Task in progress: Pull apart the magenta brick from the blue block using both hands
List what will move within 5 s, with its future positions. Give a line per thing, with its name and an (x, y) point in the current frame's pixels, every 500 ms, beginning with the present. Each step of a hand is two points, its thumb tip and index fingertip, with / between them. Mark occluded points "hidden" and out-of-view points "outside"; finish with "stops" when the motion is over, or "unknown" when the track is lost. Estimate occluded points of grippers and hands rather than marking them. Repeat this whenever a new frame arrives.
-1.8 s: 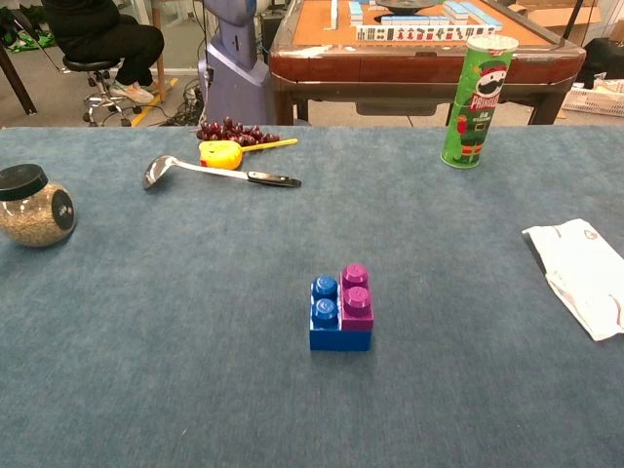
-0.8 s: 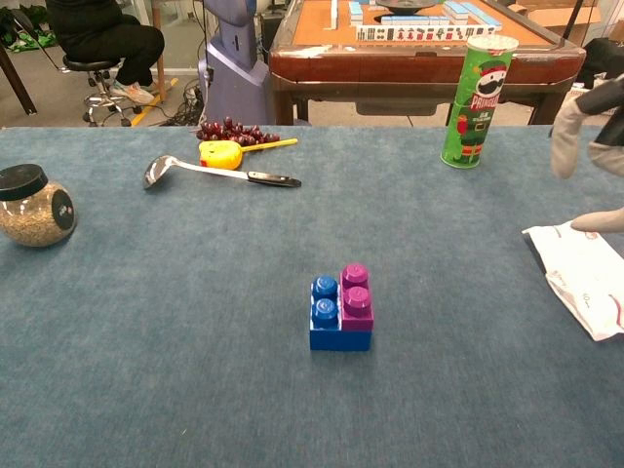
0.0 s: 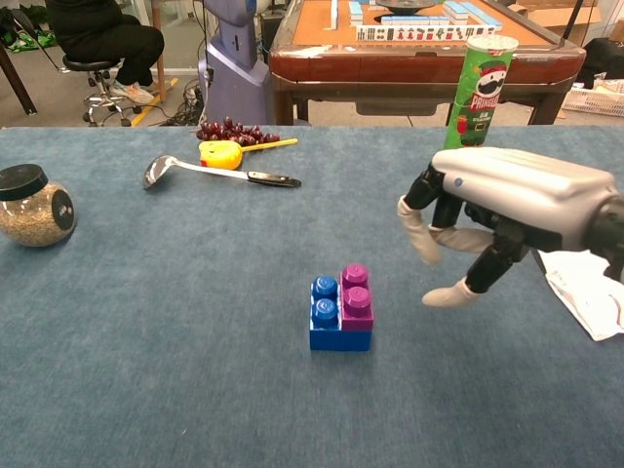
blue block: (340, 315) (340, 315) (340, 315) (340, 313) (342, 304) (345, 299) stops
magenta brick: (357, 297) (357, 297) (357, 297) (355, 294) (356, 281) (358, 273) stops
right robot hand: (427, 299)/(432, 260) (384, 322)/(387, 285) (372, 327)/(371, 293) (364, 324)/(364, 288) (371, 306)/(370, 272) (383, 292)/(371, 254) (419, 286)/(375, 216) (414, 273)/(345, 195) (395, 267)/(320, 203) (400, 280)/(323, 224) (403, 292)/(325, 239)

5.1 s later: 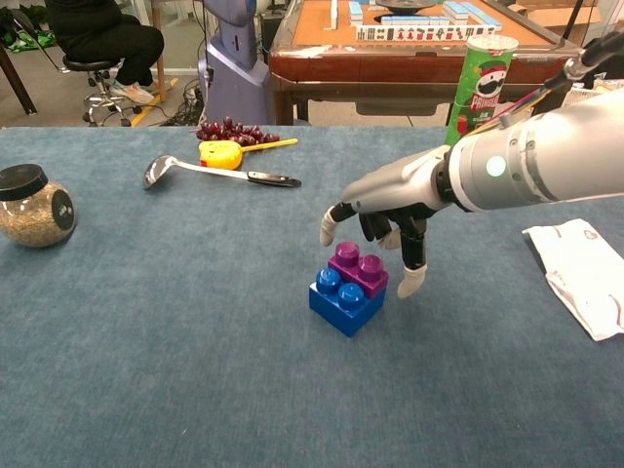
blue block: (347, 297) (347, 297) (347, 297) (351, 301) (349, 299) (361, 275) (382, 193) (373, 135) (330, 96) (293, 88) (273, 95)
magenta brick: (359, 270) (359, 270) (359, 270) (364, 275) (362, 273) (376, 250) (406, 170) (401, 112) (358, 73) (321, 65) (298, 73)
left robot hand: outside outside outside outside outside outside (33, 217)/(48, 145) (141, 157)/(150, 82) (215, 134)/(210, 50) (246, 121)/(236, 70) (247, 119)/(231, 76)
right robot hand: (403, 293)/(326, 242) (399, 294)/(329, 248) (391, 294)/(333, 253) (389, 294)/(338, 257) (386, 294)/(336, 255) (400, 271)/(352, 230) (421, 195)/(385, 148) (412, 140)/(383, 91) (366, 104)/(344, 50) (330, 97)/(308, 39) (305, 104)/(285, 48)

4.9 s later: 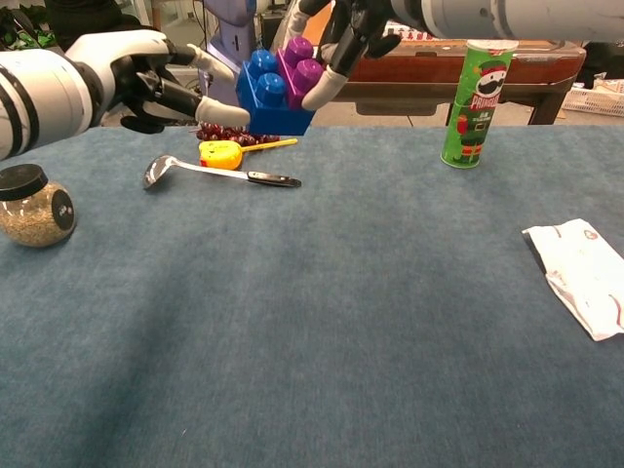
blue block: (275, 96) (265, 94) (257, 97) (250, 99) (247, 97) (247, 99) (249, 103) (250, 120) (246, 184) (248, 256) (294, 280)
magenta brick: (300, 73) (289, 71) (281, 74) (275, 78) (275, 77) (275, 76) (274, 75) (286, 64) (333, 119) (371, 214) (365, 261)
left robot hand: (246, 118)/(231, 77) (251, 125)/(232, 74) (249, 129)/(227, 72) (247, 131)/(221, 71) (247, 128)/(217, 70) (247, 130)/(219, 72) (250, 135)/(220, 77) (248, 152)/(222, 93) (238, 214)/(226, 153) (212, 274)/(224, 195) (140, 265)/(162, 171)
right robot hand: (307, 104)/(288, 48) (298, 103)/(277, 47) (290, 107)/(270, 50) (283, 110)/(264, 53) (281, 110)/(263, 53) (280, 109)/(263, 52) (281, 106)/(265, 49) (292, 97)/(276, 39) (342, 149)/(321, 96) (394, 223)/(355, 153) (480, 215)/(427, 137)

